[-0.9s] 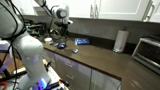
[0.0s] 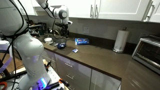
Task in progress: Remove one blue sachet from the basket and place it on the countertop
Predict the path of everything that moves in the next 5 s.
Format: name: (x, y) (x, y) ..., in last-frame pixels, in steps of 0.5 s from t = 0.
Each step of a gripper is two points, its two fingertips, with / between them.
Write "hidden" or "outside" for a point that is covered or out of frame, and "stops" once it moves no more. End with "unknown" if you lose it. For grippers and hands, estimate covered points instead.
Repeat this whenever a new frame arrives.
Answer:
gripper: (67, 38)/(63, 36) (66, 38)/(62, 36) (64, 39)/(59, 38) (65, 42)/(60, 41) (65, 44)/(61, 43) (65, 44)/(61, 44) (63, 44)/(62, 44) (63, 44)/(61, 44) (63, 44)/(58, 44) (62, 43)/(57, 44) (61, 43)/(57, 44)

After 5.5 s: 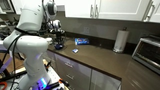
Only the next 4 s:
blue sachet: (60, 46) (60, 46) (60, 45) (59, 45) (59, 44) (60, 39) (64, 37) (67, 42) (71, 48)
gripper: (61, 44)/(59, 44) (62, 45)/(59, 45) (62, 46)/(59, 46) (60, 46)/(59, 46) (60, 44)/(60, 44) (61, 40)/(61, 40) (64, 37)/(64, 37) (66, 39)/(65, 39) (70, 42)/(69, 42)

